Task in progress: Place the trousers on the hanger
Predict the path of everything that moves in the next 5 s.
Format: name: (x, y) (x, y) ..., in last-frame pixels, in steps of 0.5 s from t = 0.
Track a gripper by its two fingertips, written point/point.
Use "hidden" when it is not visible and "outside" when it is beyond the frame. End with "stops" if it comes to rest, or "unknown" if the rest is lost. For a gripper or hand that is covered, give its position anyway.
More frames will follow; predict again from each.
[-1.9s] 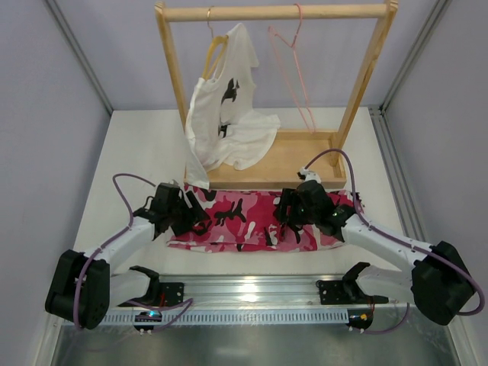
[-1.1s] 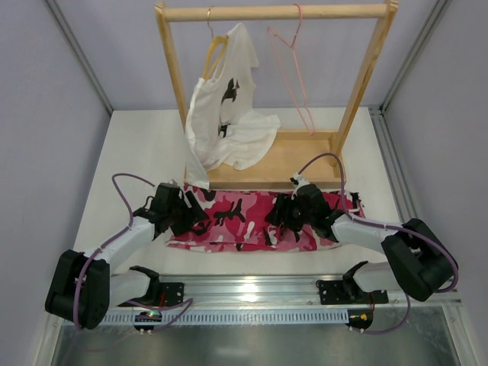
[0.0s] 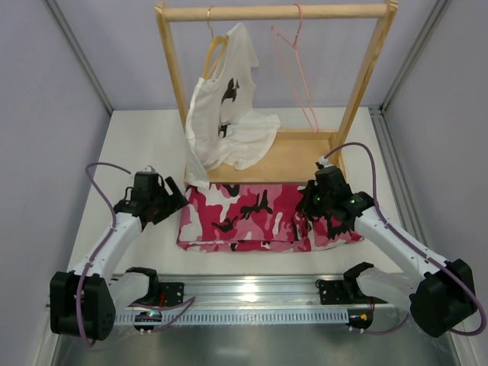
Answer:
pink camouflage trousers: (267, 218) (270, 220) (258, 220) (244, 219) (248, 218) (258, 219) (255, 218) (257, 216) (265, 219) (265, 220) (258, 220)
robot's left gripper: (169, 214)/(187, 202) (180, 222)/(198, 210) (180, 213)/(181, 212) (148, 217)/(164, 204) (165, 210)/(181, 196) (173, 220)/(189, 207) (177, 213)/(177, 213) (157, 204)/(174, 192) (173, 224)/(191, 212) (183, 217)/(191, 212) (172, 215)/(182, 209)
robot's right gripper: (297, 209)/(299, 209) (313, 216)/(315, 216) (289, 217)/(291, 217) (267, 209)/(269, 210) (299, 205)/(301, 206) (312, 212)/(314, 213) (299, 210)/(301, 211) (301, 201)/(304, 202) (324, 208)/(339, 213) (325, 204)/(342, 211) (311, 209)/(328, 215)

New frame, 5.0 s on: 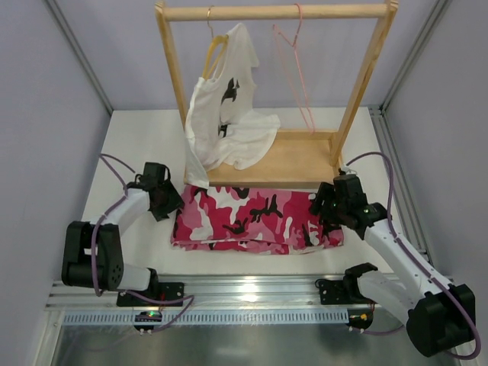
robot's left gripper: (169, 216)/(182, 207) (181, 216)/(195, 206) (178, 231)/(191, 217) (169, 232)/(183, 217) (165, 221)/(182, 205) (169, 220)/(185, 206) (185, 194)/(188, 190) (188, 202)/(189, 201) (166, 208)/(167, 207) (151, 183)/(170, 166) (167, 201)/(184, 186)
robot's right gripper: (310, 209)/(327, 215) (264, 217)/(273, 217) (268, 236)/(275, 237) (302, 231)/(313, 238) (310, 209)/(321, 214) (316, 222)/(323, 226) (310, 202)/(315, 204) (309, 219)/(313, 220) (303, 219)/(308, 222) (300, 177)/(323, 180) (303, 115)/(330, 114)

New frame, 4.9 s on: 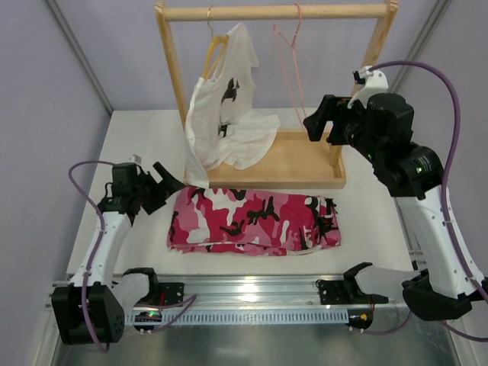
pink wire hanger: (292, 70) (292, 70) (302, 65) (308, 61) (313, 73) (303, 132) (279, 184) (271, 198) (263, 204) stops
robot's left gripper: (166, 201)/(184, 185) (170, 204)/(187, 189) (170, 205)/(187, 190) (166, 208)/(184, 192) (165, 210)/(183, 194) (167, 214)/(184, 197) (165, 213)/(182, 197) (167, 214)/(184, 197) (166, 214)/(184, 198) (170, 212)/(187, 197) (177, 211)/(195, 198)
robot's right gripper: (305, 120)/(333, 120) (291, 101)/(306, 100) (302, 94)/(302, 94) (307, 85)/(307, 85) (313, 87)/(314, 87) (309, 168)/(309, 168) (280, 212)/(281, 212) (271, 213)/(273, 213) (265, 208)/(266, 208) (255, 210)/(260, 207) (259, 212)/(260, 211)

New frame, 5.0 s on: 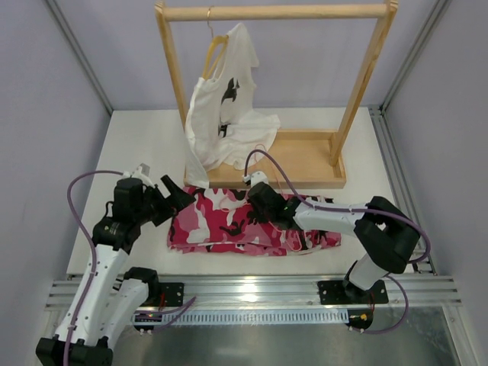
pink wire hanger: (265, 204) (265, 206) (269, 208) (271, 209) (274, 210) (276, 212) (281, 214) (285, 220) (285, 234) (278, 235) (277, 231)
robot's left gripper: (176, 211)/(194, 198) (193, 213)/(210, 200) (224, 209)/(245, 199) (235, 203)/(253, 194) (253, 192)/(254, 192) (257, 194)/(257, 194) (257, 195)/(258, 194) (247, 195)/(265, 183) (228, 185)/(250, 175) (204, 200)/(224, 190) (182, 223)/(203, 208)
robot's right gripper: (258, 212)/(260, 211) (259, 200)/(259, 200) (264, 210)/(264, 210) (269, 217)/(269, 217) (268, 220)/(279, 215) (268, 216)/(283, 209) (275, 207)/(276, 207) (279, 210)/(279, 210) (274, 228)/(274, 228) (269, 228)/(269, 228) (274, 230)/(274, 230)

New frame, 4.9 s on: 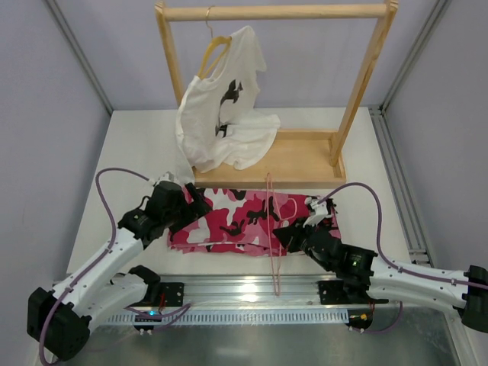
pink wire hanger: (277, 231) (278, 231) (278, 231) (273, 225) (271, 226) (270, 225) (269, 224) (268, 223) (271, 219) (277, 221) (276, 223)
robot's left gripper: (190, 221)/(210, 208) (167, 230)/(186, 214) (168, 237)/(183, 224) (175, 231)/(175, 231) (188, 218)/(189, 218) (193, 206)/(195, 205) (192, 207)/(195, 205) (214, 237)/(214, 237) (222, 221)/(223, 220) (250, 241)/(251, 241) (251, 238)/(252, 238)
robot's right gripper: (274, 230)/(274, 230) (274, 229)/(274, 229) (275, 230)/(275, 230) (270, 223)/(270, 223) (265, 225)/(265, 225) (269, 226)/(269, 226) (268, 221)/(268, 221) (265, 221)/(265, 221) (267, 217)/(267, 217) (274, 221)/(275, 221) (272, 222)/(273, 222)

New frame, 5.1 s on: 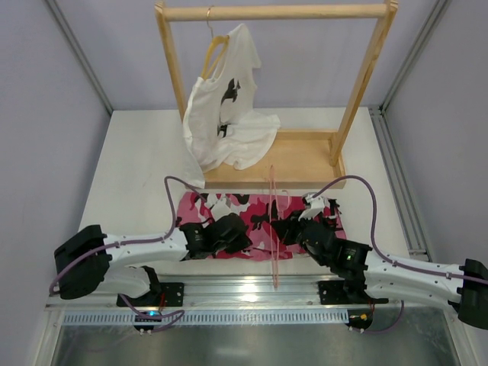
pink camouflage trousers: (259, 226) (258, 226) (258, 226) (258, 226) (258, 226) (262, 225) (275, 225) (286, 226) stops
pink wire hanger: (276, 223) (272, 223) (264, 226) (265, 225) (268, 227) stops
robot's left gripper: (251, 242)/(251, 242) (240, 248)/(243, 247) (179, 229)/(193, 214) (170, 239)/(183, 223) (181, 231)/(181, 230) (194, 210)/(195, 210) (237, 218)/(238, 218) (274, 220)/(276, 219) (254, 209)/(263, 206) (264, 233)/(264, 233) (268, 234)/(271, 233)
robot's right gripper: (272, 222)/(272, 222) (269, 221)/(269, 221) (260, 224)/(260, 224) (262, 222)/(263, 222) (266, 227)/(266, 227) (266, 227)/(266, 227) (267, 226)/(267, 226) (271, 226)/(271, 226) (271, 226)/(271, 226) (272, 226)/(272, 226) (267, 226)/(268, 226)

